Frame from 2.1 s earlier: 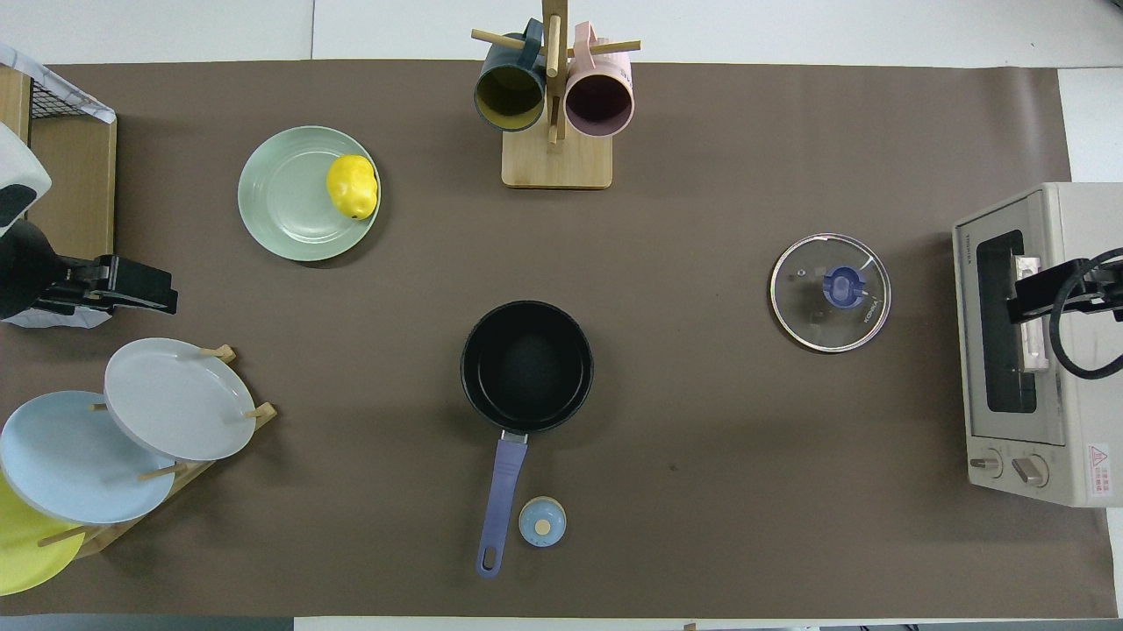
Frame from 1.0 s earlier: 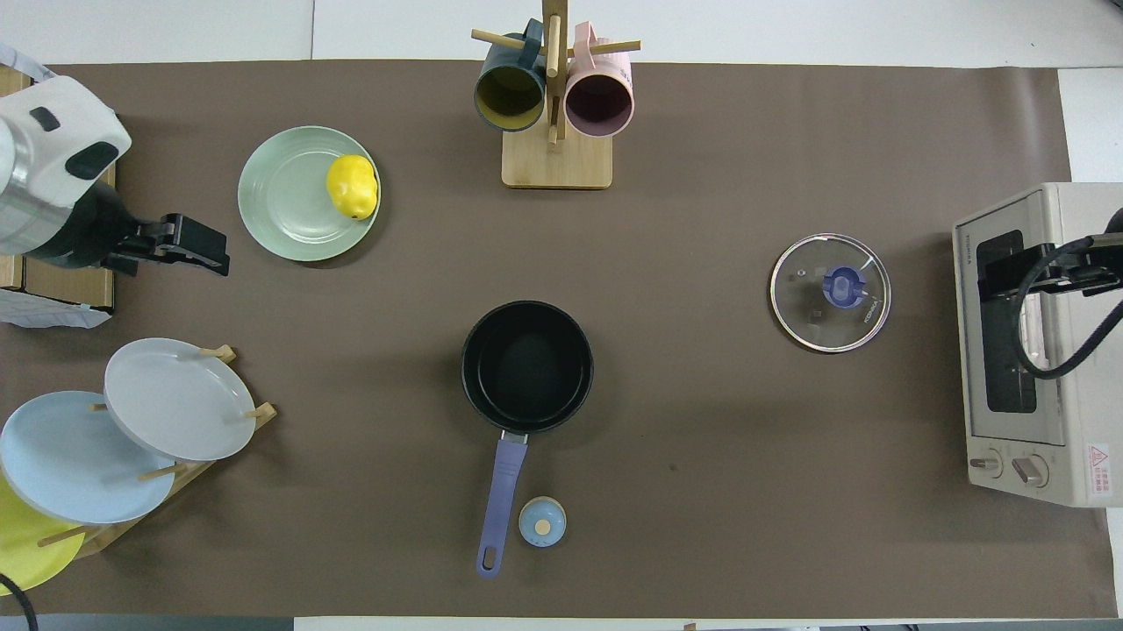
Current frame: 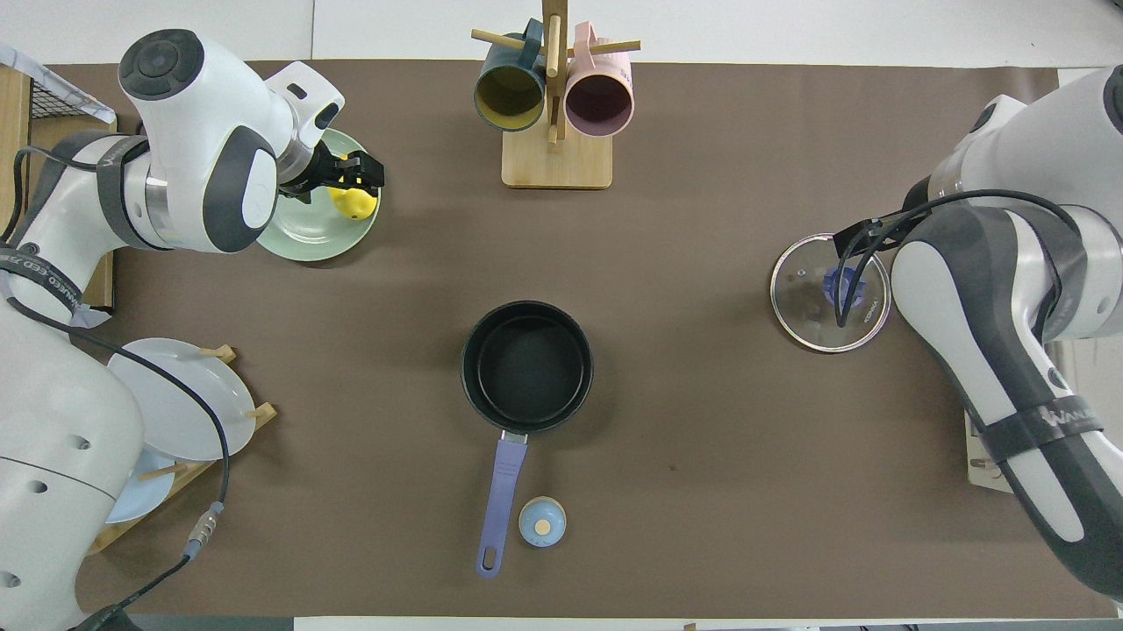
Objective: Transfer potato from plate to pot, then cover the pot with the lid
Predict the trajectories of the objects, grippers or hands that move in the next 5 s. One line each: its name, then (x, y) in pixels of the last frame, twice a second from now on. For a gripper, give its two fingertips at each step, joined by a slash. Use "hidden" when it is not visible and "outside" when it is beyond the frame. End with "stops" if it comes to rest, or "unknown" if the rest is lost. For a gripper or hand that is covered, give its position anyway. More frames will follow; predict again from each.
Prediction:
yellow potato: (353, 186) (351, 189) (351, 189) (351, 189) (347, 190) (340, 193) (294, 199) (441, 318) (520, 374) (530, 384) (530, 387)
glass lid with blue knob: (830, 293) (830, 293) (830, 293) (830, 293) (830, 293) (830, 293) (830, 293) (830, 293) (832, 288) (818, 281) (788, 281)
robot's left gripper: (368, 186)/(307, 193) (368, 178)/(308, 188) (371, 168)/(312, 180) (372, 167)/(314, 179) (362, 170)/(324, 177) (354, 173)/(316, 182) (309, 168)/(260, 181) (455, 288)/(404, 306) (535, 344)/(491, 358) (538, 355)/(497, 369) (542, 359)/(502, 371)
robot's right gripper: (910, 233)/(841, 250) (879, 251)/(820, 277) (861, 268)/(806, 293) (857, 270)/(802, 294) (859, 266)/(805, 292) (863, 269)/(809, 295) (865, 275)/(816, 297) (857, 278)/(820, 295) (860, 273)/(822, 291) (857, 262)/(816, 279) (824, 262)/(777, 277)

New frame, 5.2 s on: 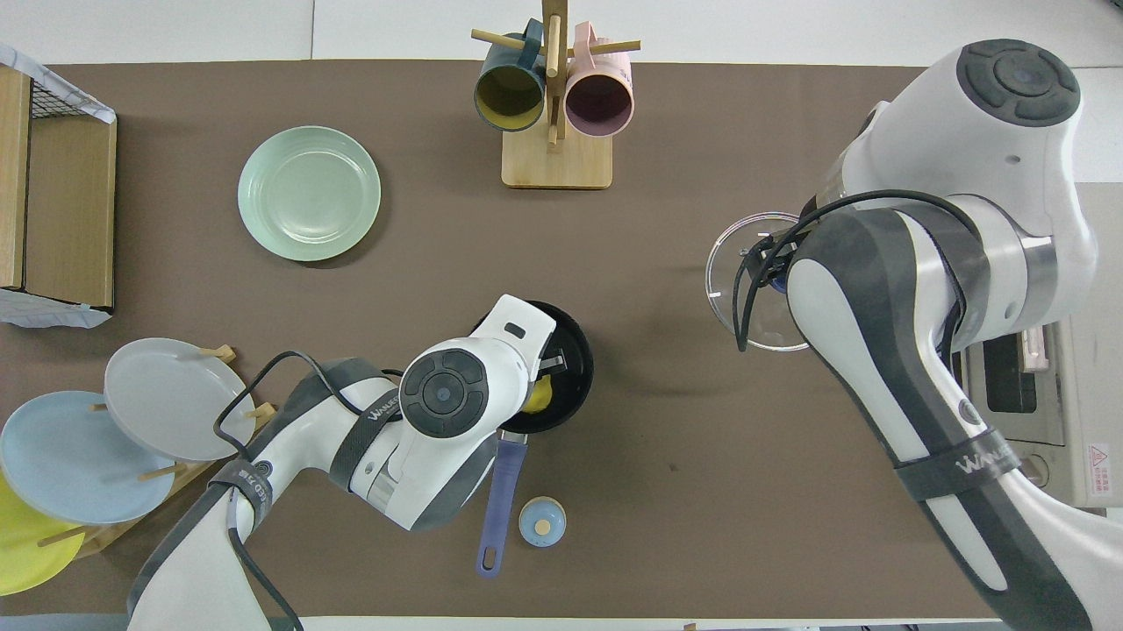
glass lid with blue knob: (776, 282) (742, 291) (701, 296) (609, 327) hidden hidden hidden hidden (525, 365) stops
robot's left gripper: (541, 360)/(502, 372) (549, 355)/(489, 370) (487, 317)/(414, 330) (314, 310)/(222, 316) (193, 316)/(96, 313) (186, 324)/(88, 321) (196, 307)/(99, 303) (187, 289)/(87, 286) stops
robot's right gripper: (808, 264)/(760, 277) (772, 276)/(722, 287) (745, 279)/(694, 287) (634, 313)/(582, 316) (549, 352)/(499, 355) (543, 348)/(493, 350) (538, 354)/(489, 356) (538, 356)/(490, 358) (543, 358)/(495, 360) stops

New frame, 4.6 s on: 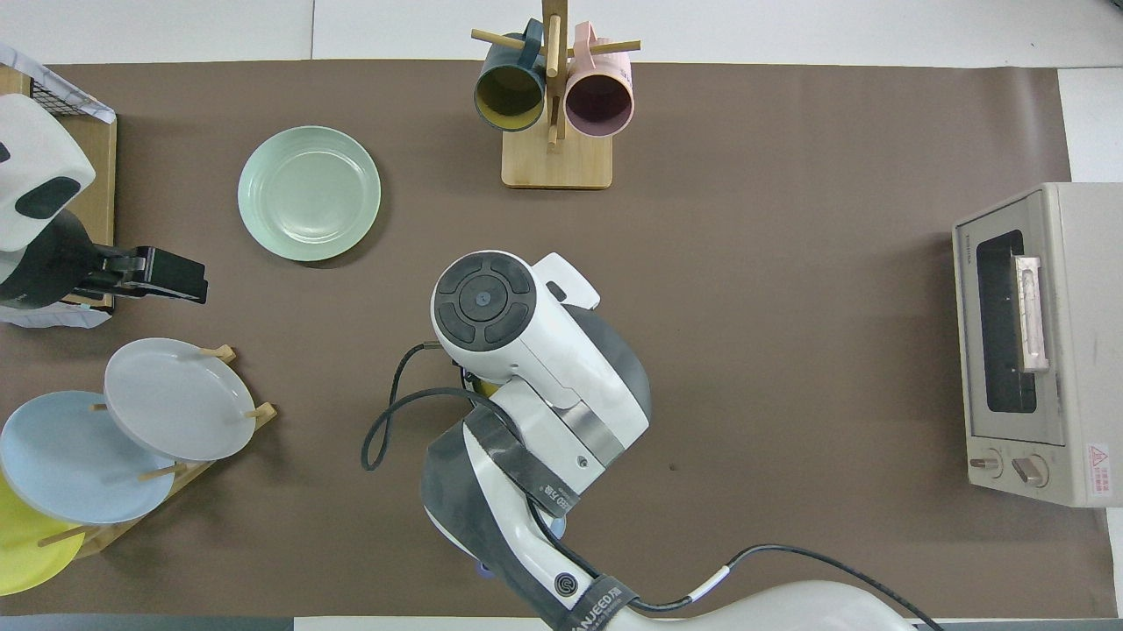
robot's right gripper: (551, 363)/(502, 362) (547, 363)/(498, 361) (552, 363)/(495, 360) (586, 332)/(514, 324) (777, 263)/(691, 262) (921, 285)/(827, 283) (977, 283)/(885, 283) (1031, 294)/(933, 290) (1041, 299)/(943, 294) (1053, 300)/(955, 295) (1041, 299)/(944, 296)

